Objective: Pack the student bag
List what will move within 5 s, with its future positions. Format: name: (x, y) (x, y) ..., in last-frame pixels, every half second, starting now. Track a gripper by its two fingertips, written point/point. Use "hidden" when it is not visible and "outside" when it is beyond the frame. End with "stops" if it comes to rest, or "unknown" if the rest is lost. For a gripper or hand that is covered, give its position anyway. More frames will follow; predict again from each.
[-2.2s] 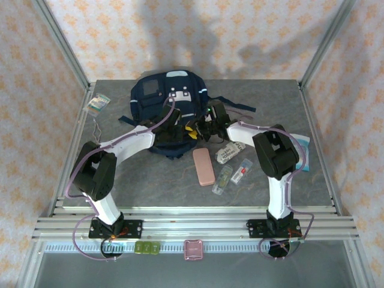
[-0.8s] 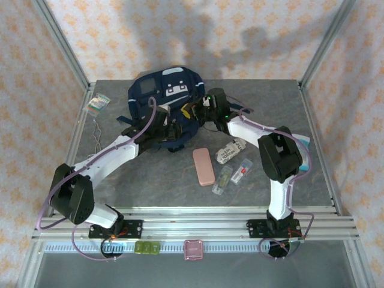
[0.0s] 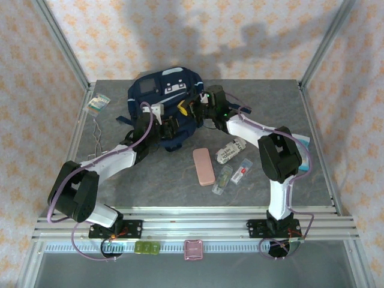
robot's left gripper: (168, 121)/(175, 121) (170, 117)/(176, 117) (172, 116)/(172, 116) (161, 124)/(161, 124) (148, 128)/(148, 128) (143, 130)/(143, 130) (167, 135)/(167, 135) (153, 137)/(153, 137) (144, 133)/(155, 130) (162, 124)/(177, 126) (169, 117)/(169, 117)
robot's right gripper: (179, 107)/(179, 107) (177, 106)/(177, 106) (177, 106)/(177, 106) (178, 109)/(178, 109) (180, 113)/(180, 113) (187, 111)/(187, 112) (180, 107)/(182, 111) (184, 118)/(184, 118) (184, 115)/(184, 115) (182, 108)/(182, 108) (186, 104)/(188, 108)

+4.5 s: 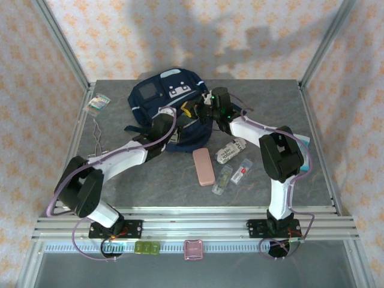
pink pencil case: (203, 167) (203, 167) (203, 167) (203, 167) (203, 167) (203, 167) (197, 155) (187, 135) (178, 119) (176, 115) (174, 112)
robot's left gripper: (162, 123)/(177, 126) (169, 117)/(169, 117) (164, 111)/(165, 111) (164, 112)/(164, 112) stops
robot's right gripper: (182, 108)/(182, 108) (186, 104)/(188, 108) (192, 125)/(195, 128) (196, 119)/(204, 125) (193, 166)/(214, 164) (197, 179)/(215, 175) (202, 176)/(216, 174) (197, 142)/(210, 140) (177, 129)/(194, 126) (193, 137)/(195, 137) (179, 123)/(182, 123)

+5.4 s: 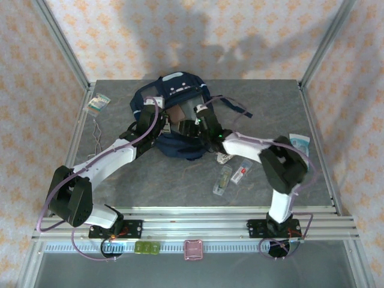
navy blue backpack: (175, 115) (175, 115) (175, 115) (175, 115) (175, 115) (175, 114) (175, 114) (175, 114) (176, 114) (181, 115) (183, 115)
white newspaper-print case: (230, 151) (230, 151) (231, 151) (231, 152) (210, 138) (193, 123) (191, 114) (191, 112) (189, 106) hidden hidden
robot's left gripper: (164, 115)/(164, 115) (164, 115)/(164, 115) (164, 115)/(165, 115) (164, 115)/(165, 115) (164, 115)/(165, 115) (164, 115)/(165, 115) (165, 115)/(165, 115) (166, 115)/(166, 115) (168, 117)/(169, 117) (179, 120)/(180, 120) (165, 124)/(177, 121)
robot's right gripper: (181, 125)/(191, 125) (217, 120)/(236, 130) (222, 144)/(238, 156) (224, 153)/(231, 158) (204, 132)/(212, 134) (188, 121)/(200, 120) (197, 124)/(206, 125) (199, 129)/(199, 130) (196, 112)/(197, 113) (207, 117)/(212, 118) (213, 134)/(219, 136)

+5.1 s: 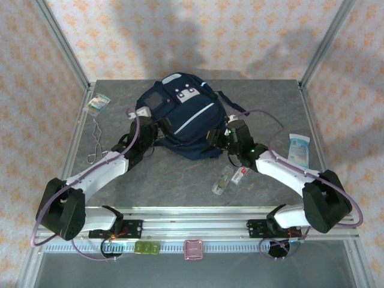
robot's left gripper: (155, 126)/(166, 121) (154, 130)/(160, 124) (158, 125)/(159, 123) (159, 113)/(159, 113) (162, 108)/(162, 108) (153, 135)/(159, 127) (154, 143)/(160, 134) (150, 137)/(157, 127) (157, 127)/(161, 120) (162, 118)/(162, 118) (167, 111)/(167, 111)
robot's right gripper: (210, 135)/(216, 136) (207, 133)/(213, 135) (208, 133)/(214, 135) (193, 142)/(199, 142) (179, 139)/(188, 140) (185, 143)/(194, 146) (189, 139)/(191, 140) (191, 121)/(191, 121) (189, 119)/(189, 119) (192, 118)/(193, 118) (197, 120)/(203, 122)

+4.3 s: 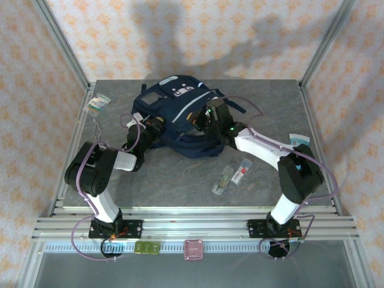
navy blue backpack: (179, 115) (180, 115) (180, 115) (181, 115) (181, 115) (180, 116) (181, 117) (185, 120) (187, 120) stops
robot's left gripper: (161, 119)/(161, 119) (166, 112)/(166, 112) (167, 112)/(167, 111) (168, 112)/(168, 112) (168, 112)/(168, 112) (165, 116)/(165, 116) (162, 112)/(162, 112) (154, 113)/(159, 106) (157, 143)/(164, 136) (165, 135)/(165, 135) (161, 132)/(161, 132)
robot's right gripper: (189, 118)/(189, 118) (195, 112)/(201, 115) (190, 131)/(197, 133) (186, 131)/(192, 132) (189, 136)/(189, 136) (211, 138)/(211, 138) (202, 139)/(202, 139) (174, 146)/(174, 146) (171, 145)/(171, 145) (174, 146)/(174, 146) (202, 144)/(202, 144)

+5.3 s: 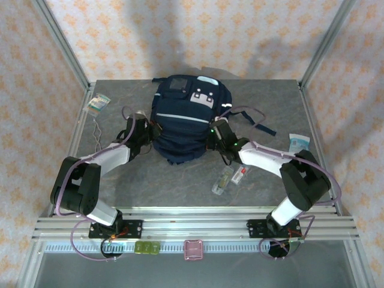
robot's left gripper: (158, 128)/(158, 128) (140, 115)/(146, 110) (158, 143)/(165, 137) (169, 136)/(169, 135) (169, 135)/(169, 135) (169, 134)/(169, 134) (167, 135)/(167, 135) (167, 136)/(167, 136) (163, 127)/(163, 126) (158, 128)/(164, 124) (164, 134)/(171, 130)
robot's right gripper: (211, 138)/(211, 138) (184, 143)/(184, 143) (181, 145)/(181, 145) (183, 145)/(183, 145) (206, 128)/(206, 128) (211, 121)/(211, 121) (222, 111)/(231, 115) (219, 90)/(227, 95) (236, 120)/(243, 125) (210, 116)/(219, 121) (194, 130)/(201, 135)

